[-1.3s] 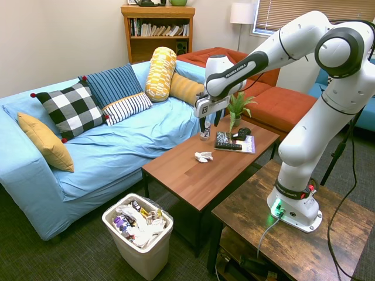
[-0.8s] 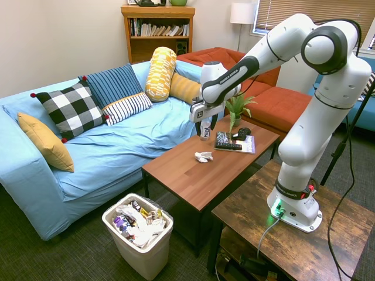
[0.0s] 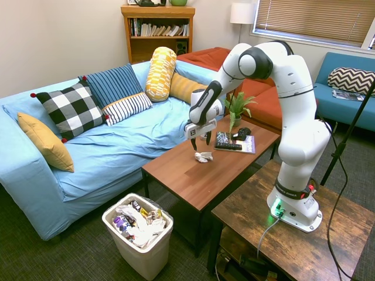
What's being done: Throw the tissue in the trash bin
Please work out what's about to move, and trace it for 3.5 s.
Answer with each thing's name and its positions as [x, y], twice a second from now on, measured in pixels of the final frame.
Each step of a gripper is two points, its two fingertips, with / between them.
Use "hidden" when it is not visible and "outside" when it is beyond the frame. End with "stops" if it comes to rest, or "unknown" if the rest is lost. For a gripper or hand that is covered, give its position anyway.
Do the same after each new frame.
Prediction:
crumpled white tissue: [203, 157] [203, 157] [203, 157] [200, 157] [197, 158] [194, 155] [174, 174] [148, 198]
robot gripper: [196, 150]/[208, 145] [196, 156]/[208, 150] [197, 160]/[208, 154] [196, 161]/[206, 156] [198, 161]/[203, 158] [197, 158]/[199, 156] [176, 176]/[178, 174] [150, 200]/[153, 198]

